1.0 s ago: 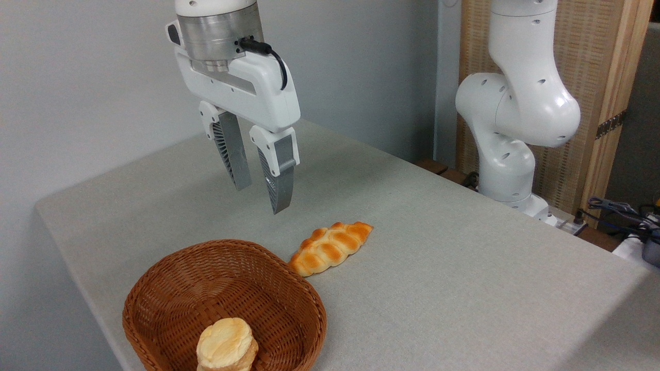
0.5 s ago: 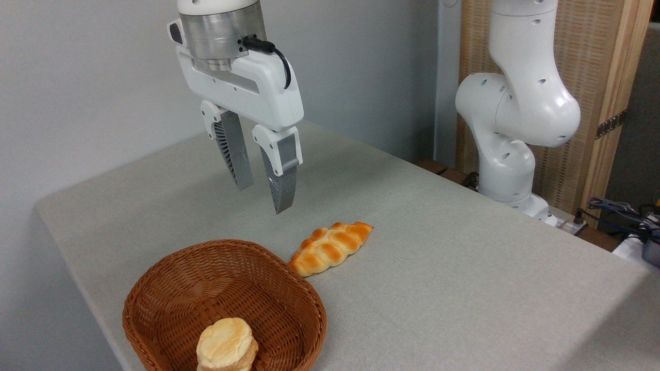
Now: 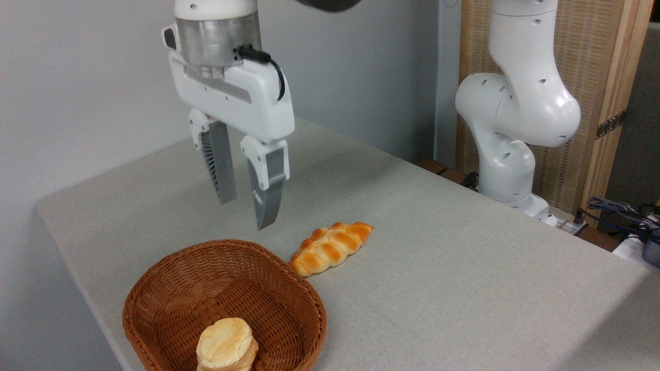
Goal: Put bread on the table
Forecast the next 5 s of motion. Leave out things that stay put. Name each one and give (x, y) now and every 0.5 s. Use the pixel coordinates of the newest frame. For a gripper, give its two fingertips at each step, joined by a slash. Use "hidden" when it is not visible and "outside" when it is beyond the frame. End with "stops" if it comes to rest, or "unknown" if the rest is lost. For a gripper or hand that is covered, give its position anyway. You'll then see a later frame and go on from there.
round bread bun: (227, 348) (227, 348) (227, 350) (228, 353) (226, 353) (222, 350) (218, 346) (242, 294) (296, 252) (329, 239) (378, 244)
robot gripper: (228, 201)/(265, 227) (225, 277)/(264, 308) (227, 313)/(256, 344) (230, 332)/(251, 362) (229, 332)/(246, 357) (223, 327)/(237, 347) (218, 322)/(229, 336) (240, 271)/(253, 282) (290, 229)/(306, 240) (319, 219)/(341, 234) (317, 211)/(350, 236)

